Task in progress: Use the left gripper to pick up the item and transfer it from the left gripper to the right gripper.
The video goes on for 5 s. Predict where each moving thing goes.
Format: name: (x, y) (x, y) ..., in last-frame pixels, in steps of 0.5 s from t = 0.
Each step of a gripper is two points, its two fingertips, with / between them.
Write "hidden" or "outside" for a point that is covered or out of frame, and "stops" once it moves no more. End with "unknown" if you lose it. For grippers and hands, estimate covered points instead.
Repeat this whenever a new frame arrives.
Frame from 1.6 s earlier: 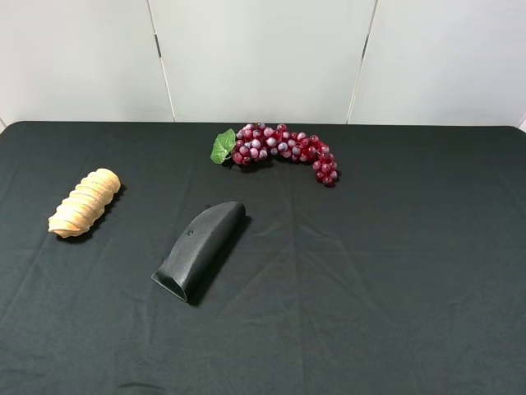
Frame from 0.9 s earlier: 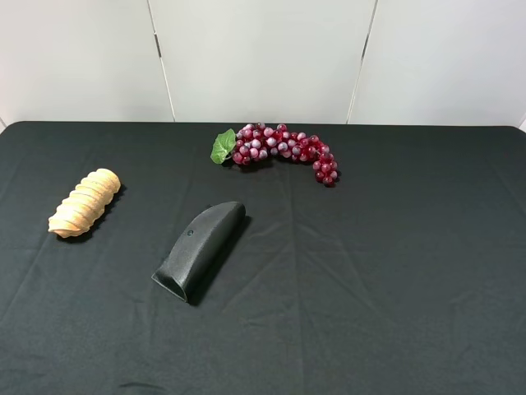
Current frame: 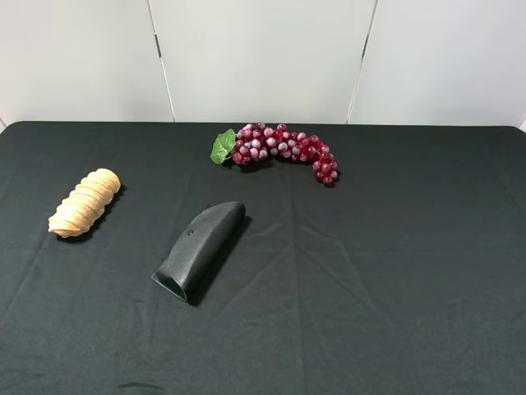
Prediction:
left gripper: outside outside outside outside (45, 206)/(1, 195) (70, 219)/(7, 209) (84, 220)/(23, 212) (88, 223)/(32, 215) (89, 228)/(39, 218) (77, 226)/(50, 218) (70, 224)/(53, 217)

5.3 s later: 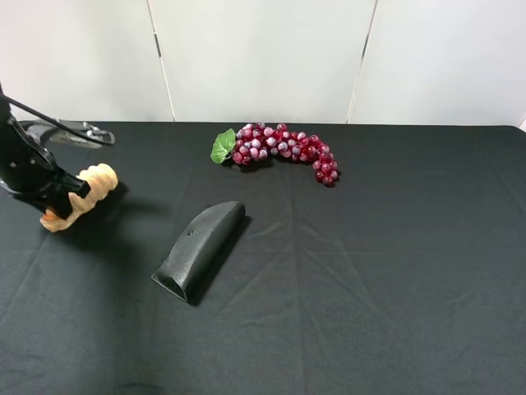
spiral bread roll: (80, 197) (57, 161) (80, 151) (150, 166) (218, 183) (249, 185) (261, 175) (273, 165) (278, 161) stops
left gripper: (65, 218)/(49, 211) (40, 186)/(25, 179) (57, 177)/(46, 168) (106, 202)/(113, 184) (150, 235)/(176, 201) (174, 246)/(206, 203) (187, 238)/(217, 195) (199, 231)/(229, 187) (202, 230)/(233, 184) stops
right gripper: outside outside outside outside (441, 197)/(496, 222) (415, 179)/(462, 206) (377, 155)/(415, 186) (360, 138)/(390, 174) (349, 128)/(373, 167) (307, 121)/(331, 154) (272, 156)/(304, 183)

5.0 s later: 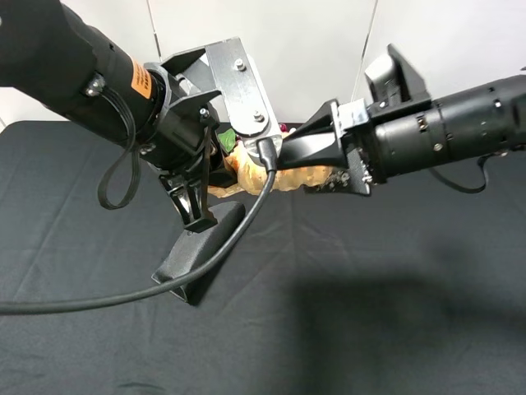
spiral bread roll: (278, 161) (278, 161) (277, 161) (275, 162) (273, 163) (271, 164) (270, 165) (271, 166) (271, 168) (275, 169) (279, 172)
left gripper: (202, 230)/(233, 184) (202, 230)/(234, 184) (204, 228)/(237, 188) (205, 226)/(239, 199) (163, 225)/(214, 208) (75, 228)/(158, 206) (29, 230)/(129, 204) outside outside outside outside
right gripper: (272, 156)/(304, 183) (269, 147)/(299, 174) (275, 152)/(292, 165) (279, 156)/(288, 160) (280, 156)/(289, 160) (280, 156)/(289, 160) (280, 156)/(289, 160) (281, 157)/(290, 162) (281, 159)/(290, 163) (284, 160)/(293, 164) (287, 163)/(295, 167)

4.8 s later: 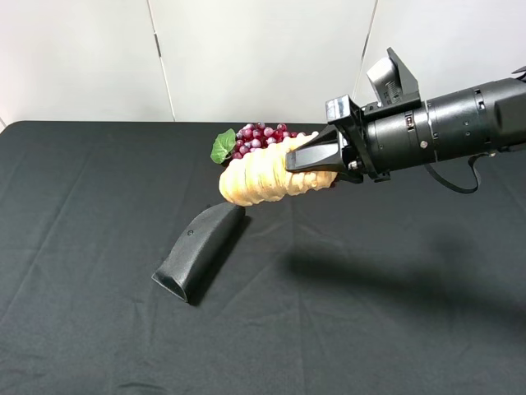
spiral bread roll: (278, 170) (280, 176) (283, 182) (291, 193) (334, 194) (383, 187) (397, 198) (403, 213) (409, 224) (415, 229) (427, 241)
right gripper: (286, 161)/(294, 165) (288, 167)/(297, 171) (291, 173)/(300, 177) (298, 184)/(307, 187) (342, 182)/(350, 187) (390, 176)/(399, 181) (398, 178)/(422, 192) (395, 182)/(438, 206) (398, 181)/(453, 212) (418, 158)/(469, 185) (467, 116)/(515, 140)

